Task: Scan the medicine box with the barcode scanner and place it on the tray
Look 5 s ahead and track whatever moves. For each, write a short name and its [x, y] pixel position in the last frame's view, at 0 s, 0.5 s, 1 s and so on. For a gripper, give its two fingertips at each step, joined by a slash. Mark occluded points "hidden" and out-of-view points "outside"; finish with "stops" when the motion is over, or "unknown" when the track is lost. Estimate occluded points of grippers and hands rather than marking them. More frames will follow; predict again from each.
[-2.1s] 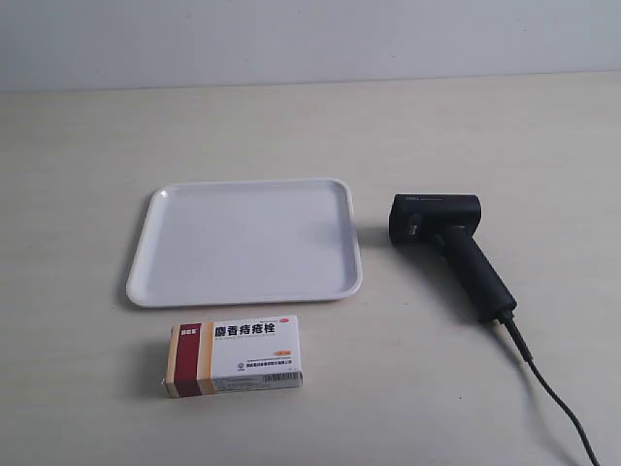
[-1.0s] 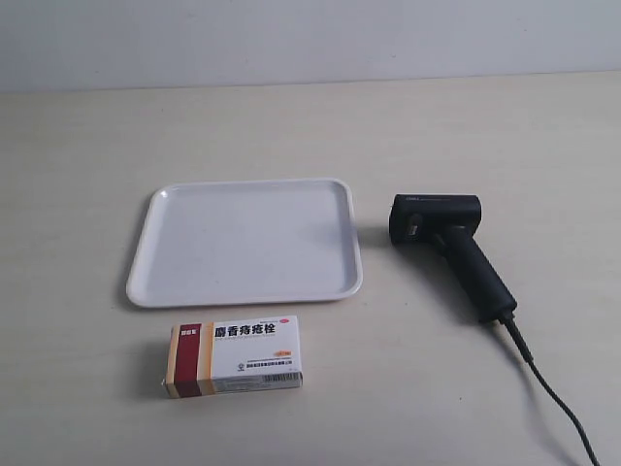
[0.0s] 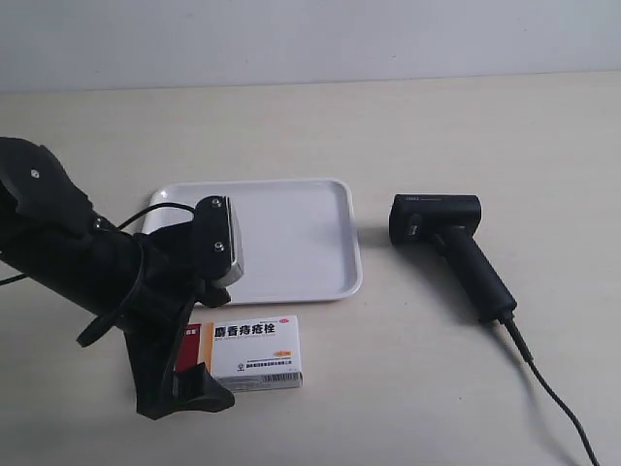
white and red medicine box: [234, 356] [235, 350] [215, 220] [195, 236] [197, 227] [198, 225] [205, 225] [214, 224] [219, 230] [221, 235] [221, 235]
black barcode scanner: [454, 251] [454, 251] [454, 251] [454, 251] [454, 251] [457, 233] [465, 231] [473, 234] [475, 239] stops
robot's left gripper: [227, 305]/[231, 405] [228, 333]/[230, 389] [211, 197]/[209, 257] [187, 214]/[187, 267] [190, 205]/[191, 257] [190, 207]/[191, 259] [191, 215]/[190, 267] [205, 215]/[213, 259] [205, 220]/[218, 259] [208, 209]/[229, 271] [184, 121]/[187, 126]
robot's right gripper: outside outside outside [539, 251]/[590, 259] [436, 243]/[509, 236] [438, 239]/[484, 234] [436, 238]/[480, 221] [448, 234]/[494, 223] [449, 232]/[497, 226] [446, 239]/[499, 234] [441, 153]/[506, 149]

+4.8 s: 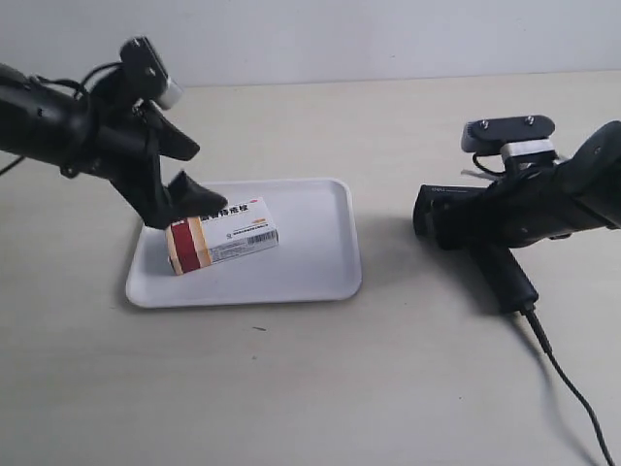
robot's left gripper: [199, 152]/[224, 204] [106, 95]/[108, 97] [52, 197]/[54, 199] outside outside outside outside outside stops
robot's right gripper: [433, 227]/[509, 221] [587, 69]/[589, 69] outside outside outside outside outside outside outside outside outside

